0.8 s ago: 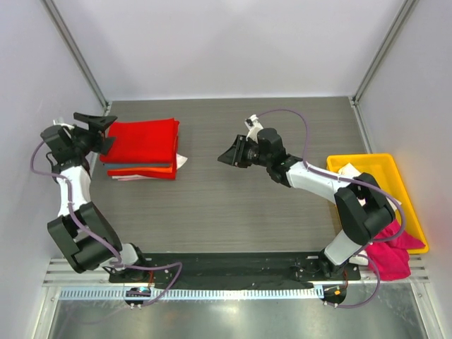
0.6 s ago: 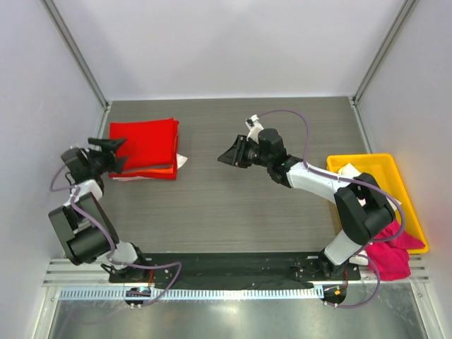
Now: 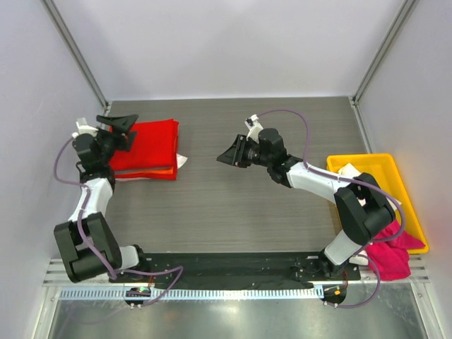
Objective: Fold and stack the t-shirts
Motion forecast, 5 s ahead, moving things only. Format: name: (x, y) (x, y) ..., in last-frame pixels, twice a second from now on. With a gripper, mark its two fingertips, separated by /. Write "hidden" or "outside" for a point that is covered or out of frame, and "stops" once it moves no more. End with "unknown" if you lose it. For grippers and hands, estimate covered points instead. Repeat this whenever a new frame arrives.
robot's left gripper: (135, 131)/(134, 116) (149, 140)/(148, 127) (163, 141)/(164, 128) (167, 125)/(167, 111) (170, 124)/(171, 109) (123, 111)/(122, 95) (130, 131)/(127, 115) (166, 117)/(174, 104) (204, 143)/(215, 140) (207, 155)/(207, 155) (186, 162)/(186, 162)
robot's right gripper: (218, 159)/(221, 159) (218, 158)/(221, 159) (218, 158)/(222, 158) (219, 158)/(222, 158) (219, 158)/(222, 158) (220, 156)/(224, 156) (223, 156)/(226, 156) (241, 163)/(244, 163) (257, 171)/(261, 171) (259, 174)/(264, 174) (260, 175)/(264, 175)

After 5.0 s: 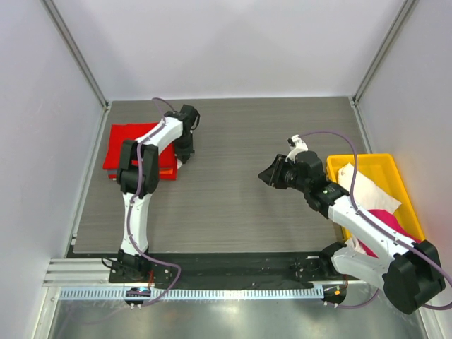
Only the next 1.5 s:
stack of folded t-shirts with red top: (141, 151) (134, 151) stops
robot's left gripper: (185, 163)/(185, 163) (170, 162)/(170, 162) (206, 171)/(206, 171) (188, 179)/(211, 178)
robot's right gripper: (259, 175)/(264, 175) (259, 175)/(263, 176) (269, 177)/(279, 178) (281, 184)/(303, 188)

